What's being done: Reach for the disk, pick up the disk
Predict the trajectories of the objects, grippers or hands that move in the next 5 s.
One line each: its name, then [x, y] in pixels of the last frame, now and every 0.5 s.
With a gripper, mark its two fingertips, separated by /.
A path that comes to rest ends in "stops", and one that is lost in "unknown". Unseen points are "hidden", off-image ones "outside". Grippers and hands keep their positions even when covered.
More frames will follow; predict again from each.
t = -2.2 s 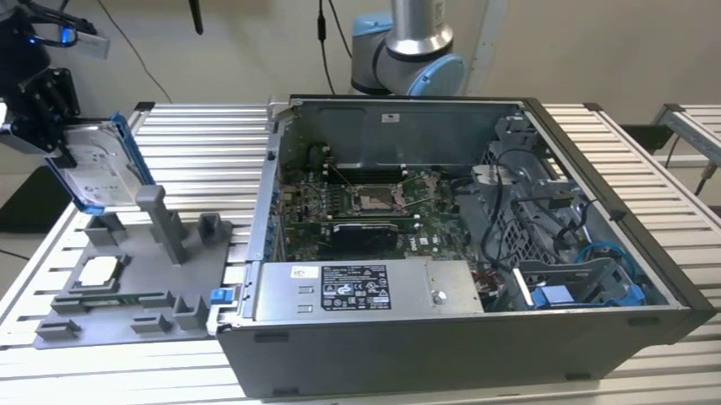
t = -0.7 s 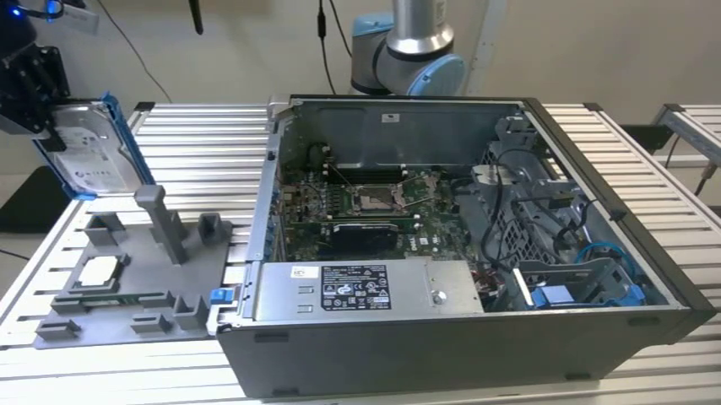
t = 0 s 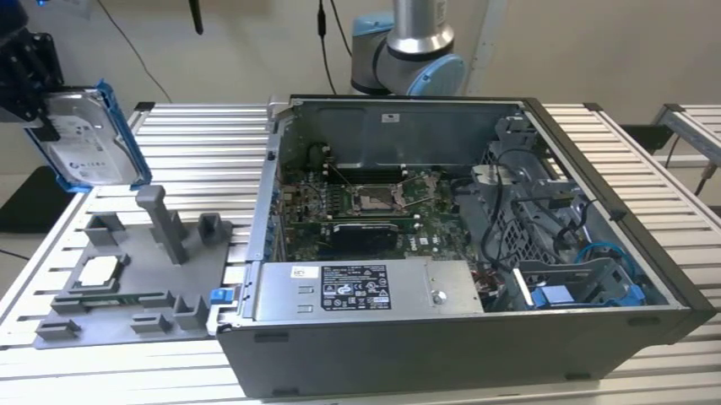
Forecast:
hard disk in blue caddy: [87, 139] [84, 136] [83, 133] [81, 130] [79, 127] [77, 123] [75, 120] [74, 117] [72, 114] [71, 111] [69, 108]
gripper: [59, 133]/[59, 133] [57, 129]/[57, 129] [55, 127]/[55, 127] [53, 124]/[53, 124] [52, 121]/[52, 121] [49, 116]/[49, 116] [47, 113]/[47, 113] [45, 111]/[45, 111] [43, 107]/[43, 107] [41, 104]/[41, 104] [40, 102]/[40, 102]

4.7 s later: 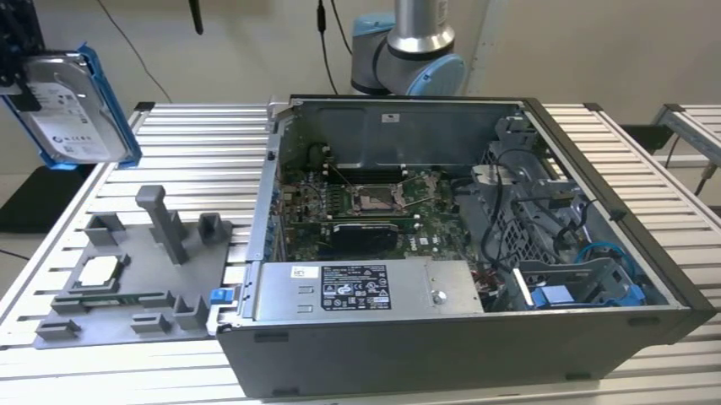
hard disk in blue caddy: [70, 110] [68, 107] [66, 103] [64, 100] [63, 96] [61, 92] [59, 88] [57, 84] [53, 76] [48, 66] [43, 54]
gripper: [41, 103]/[41, 103] [39, 100]/[39, 100] [37, 98]/[37, 98] [35, 94]/[35, 94] [32, 89]/[32, 89] [30, 85]/[30, 85] [27, 82]/[27, 82] [24, 77]/[24, 77] [17, 66]/[17, 66] [10, 54]/[10, 54] [3, 42]/[3, 42]

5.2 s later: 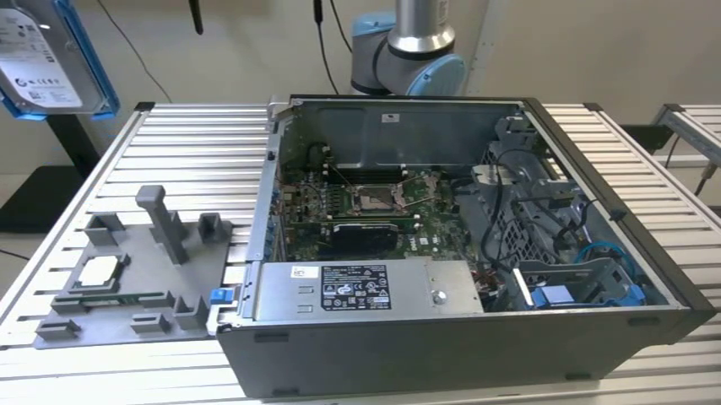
hard disk in blue caddy: [41, 49] [36, 40] [33, 34] [33, 34] [39, 34] [47, 34] [60, 34] [74, 34] [88, 34] [104, 34] [118, 34]
gripper: outside outside outside outside outside [8, 21]/[8, 21] [21, 21]/[21, 21] [37, 21]/[37, 21] [51, 22]/[51, 22] [67, 22]/[67, 22] [82, 22]/[82, 22]

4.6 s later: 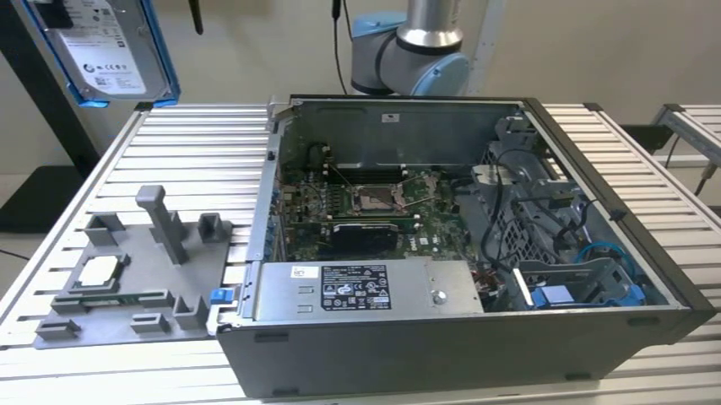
hard disk in blue caddy: [107, 34] [120, 34] [134, 34] [147, 34] [162, 34] [173, 34] [185, 34] [198, 34] [210, 34] [223, 34] [236, 34]
gripper: [70, 22]/[70, 22] [85, 22]/[85, 22] [99, 22]/[99, 22] [114, 22]/[114, 22] [127, 22]/[127, 22] [140, 22]/[140, 22] [152, 23]/[152, 23] [163, 23]/[163, 23] [176, 23]/[176, 23] [190, 23]/[190, 23] [206, 23]/[206, 23]

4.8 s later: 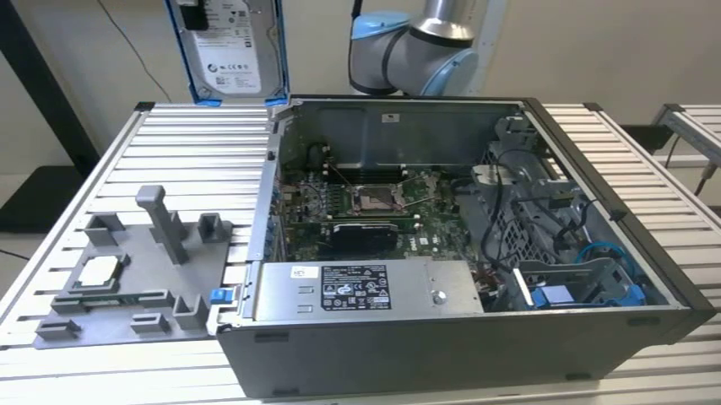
hard disk in blue caddy: [231, 34] [244, 34] [257, 34] [272, 34] [287, 34] [302, 34] [309, 34] [317, 34] [324, 34] [333, 34] [341, 34]
gripper: [200, 23]/[200, 23] [215, 23]/[215, 23] [231, 23]/[231, 23] [248, 23]/[248, 23] [264, 24]/[264, 24] [277, 24]/[277, 24] [287, 24]/[287, 24] [292, 25]/[292, 25] [300, 26]/[300, 26] [309, 26]/[309, 26] [318, 27]/[318, 27]

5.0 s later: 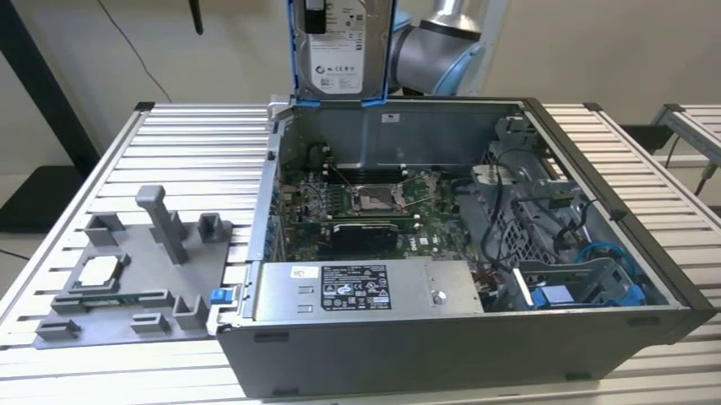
hard disk in blue caddy: [341, 34] [350, 34] [358, 34] [367, 34] [378, 34] [389, 34] [400, 35] [413, 35] [428, 35] [442, 35] [454, 35]
gripper: [318, 27]/[318, 27] [327, 27]/[327, 27] [335, 28]/[335, 28] [344, 28]/[344, 28] [353, 28]/[353, 28] [363, 29]/[363, 29] [377, 29]/[377, 29] [392, 29]/[392, 29] [406, 29]/[406, 29] [420, 30]/[420, 30] [434, 30]/[434, 30]

